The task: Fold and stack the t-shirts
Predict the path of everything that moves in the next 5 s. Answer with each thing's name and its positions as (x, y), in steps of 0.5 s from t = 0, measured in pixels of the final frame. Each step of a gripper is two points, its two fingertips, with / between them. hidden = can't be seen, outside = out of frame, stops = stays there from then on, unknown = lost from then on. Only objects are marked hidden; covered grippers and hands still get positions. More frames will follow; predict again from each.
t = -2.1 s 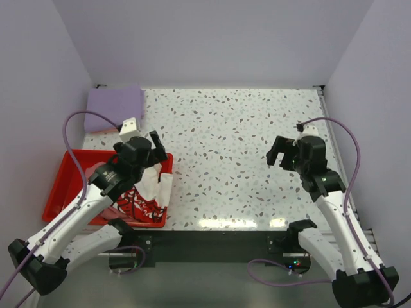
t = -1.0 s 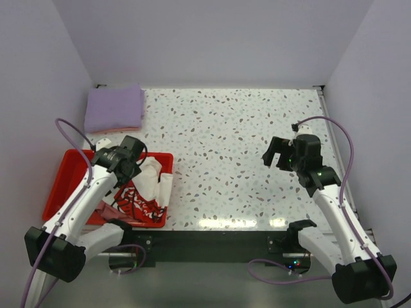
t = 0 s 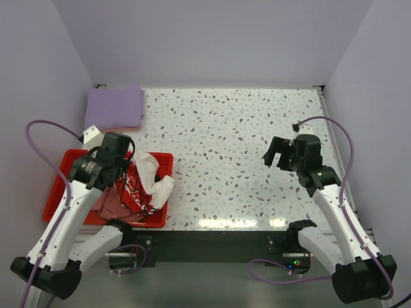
white t-shirt with red Coca-Cola print: (143, 183) (145, 156) (160, 131) (216, 116) (230, 119) (240, 126) (241, 136) (238, 139) stops
robot's left gripper: (118, 166)/(118, 166) (124, 119)/(124, 119) (158, 82)/(158, 82) (218, 72)/(218, 72) (231, 75)/(231, 75) (246, 83)/(246, 83) (236, 97)/(241, 98) (187, 117)/(208, 117) (189, 153)/(206, 154) (196, 160)/(208, 160) (211, 156)/(211, 156)
robot's right gripper: (264, 156)/(286, 160) (265, 155)/(287, 159) (267, 154)/(289, 158) (270, 153)/(292, 157) (271, 152)/(293, 157) (271, 152)/(293, 157) (272, 152)/(294, 157) (269, 156)/(291, 161) stops

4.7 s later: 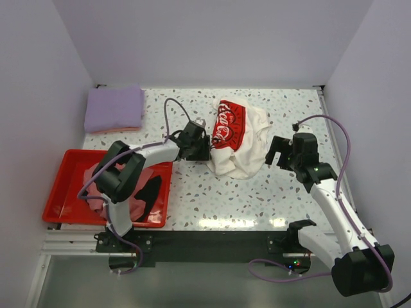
white t-shirt with red Coca-Cola print: (238, 139) (236, 141) (234, 144) (231, 143) (229, 142) (228, 140) (245, 135) (253, 120) (245, 115) (235, 83) (239, 92)
robot's left gripper: (199, 158)/(211, 158) (210, 155)/(211, 155) (196, 178)/(196, 178) (196, 178)/(196, 178) (190, 176)/(190, 176) (183, 167)/(183, 167) (166, 117)/(166, 117) (136, 75)/(137, 75) (150, 45)/(150, 45) (168, 25)/(168, 25) (155, 63)/(156, 63)
robot's right gripper: (267, 156)/(288, 161) (267, 157)/(288, 162) (265, 157)/(286, 162) (261, 132)/(281, 137) (256, 138)/(270, 141) (262, 139)/(262, 139) (301, 95)/(301, 95) (366, 66)/(366, 67) (362, 49)/(363, 50) (308, 35)/(309, 35) (322, 62)/(323, 62)

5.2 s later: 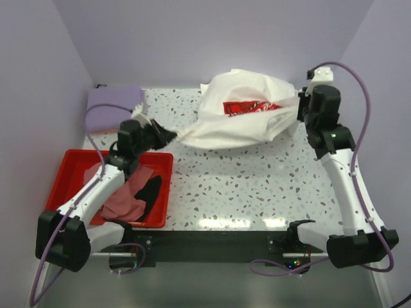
white t-shirt with red Coca-Cola print: (244, 112) (247, 137) (246, 143) (246, 144) (246, 144) (247, 144) (249, 144) stops
robot's left gripper: (175, 133)/(175, 133) (184, 176)/(185, 176) (185, 168)/(206, 167) (211, 162)/(230, 166) (218, 164)/(236, 169) (217, 167)/(235, 172) (218, 161)/(236, 167) (215, 178)/(233, 187) (215, 177)/(234, 186) (223, 199)/(237, 210) (225, 195)/(236, 203)
robot's right gripper: (305, 103)/(308, 103) (295, 156)/(320, 159) (291, 148)/(315, 154) (303, 143)/(322, 154) (297, 150)/(308, 157) (295, 157)/(295, 158) (309, 143)/(309, 143) (303, 131)/(323, 141) (280, 155)/(300, 165) (268, 175)/(285, 184) (265, 176)/(277, 182)

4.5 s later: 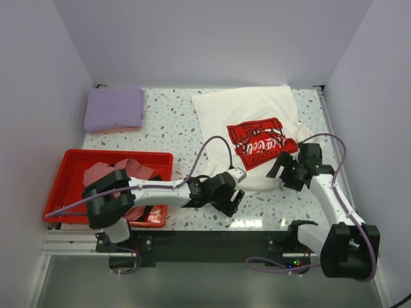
white t-shirt with red Coca-Cola print: (251, 142) (251, 143) (251, 144) (251, 144) (251, 145) (249, 154) (249, 154) (249, 154) (249, 154) (248, 154) (245, 153)
robot's left gripper: (223, 199)/(236, 210) (225, 194)/(236, 202) (223, 193)/(232, 199) (230, 196)/(230, 196) (222, 199)/(222, 199) (203, 203)/(221, 215) (208, 182)/(226, 194) (199, 142)/(219, 146) (220, 134)/(238, 139) (214, 144)/(232, 149) (234, 175)/(251, 181)
robot's right gripper: (267, 175)/(283, 184) (265, 176)/(277, 182) (265, 177)/(277, 184) (264, 185)/(267, 187) (268, 175)/(268, 175) (264, 181)/(283, 189) (268, 171)/(287, 180) (271, 167)/(291, 176) (272, 164)/(291, 174) (270, 149)/(289, 158) (261, 132)/(280, 137)

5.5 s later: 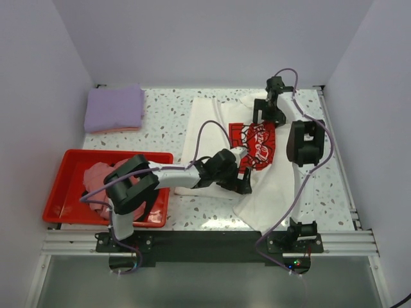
robot's left gripper: (234, 185)/(251, 191) (209, 164)/(228, 167) (203, 171)/(222, 174) (197, 177)/(216, 179) (193, 178)/(213, 180) (205, 141)/(225, 142) (200, 146)/(219, 147) (198, 145)/(217, 146) (195, 147)/(214, 148) (194, 149)/(212, 150) (191, 152)/(210, 153)
robot's right gripper: (256, 125)/(274, 127) (266, 148)/(287, 154) (268, 175)/(286, 186) (284, 170)/(301, 184) (291, 148)/(309, 160) (256, 96)/(274, 98) (248, 105)/(264, 107) (253, 101)/(270, 102) (260, 98)/(276, 98) (266, 98)/(269, 97) (278, 90)/(284, 90)

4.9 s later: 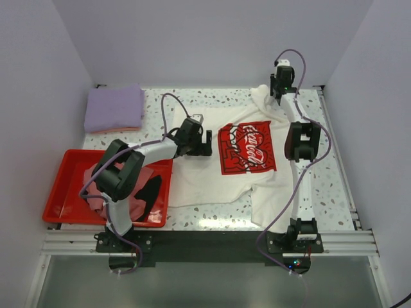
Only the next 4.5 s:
robot's left gripper: (192, 152)/(211, 153) (191, 153)/(210, 154) (191, 153)/(210, 154) (191, 153)/(210, 154) (191, 153)/(210, 154) (190, 154)/(209, 154) (191, 153)/(210, 154) (196, 140)/(215, 141) (193, 119)/(211, 118) (189, 115)/(207, 112)
robot's right gripper: (275, 90)/(282, 90) (268, 91)/(282, 86) (247, 101)/(257, 92) (254, 102)/(257, 99) (264, 93)/(264, 93) (291, 93)/(292, 93) (284, 97)/(303, 94) (267, 85)/(288, 82) (269, 108)/(288, 110) (269, 117)/(287, 120)

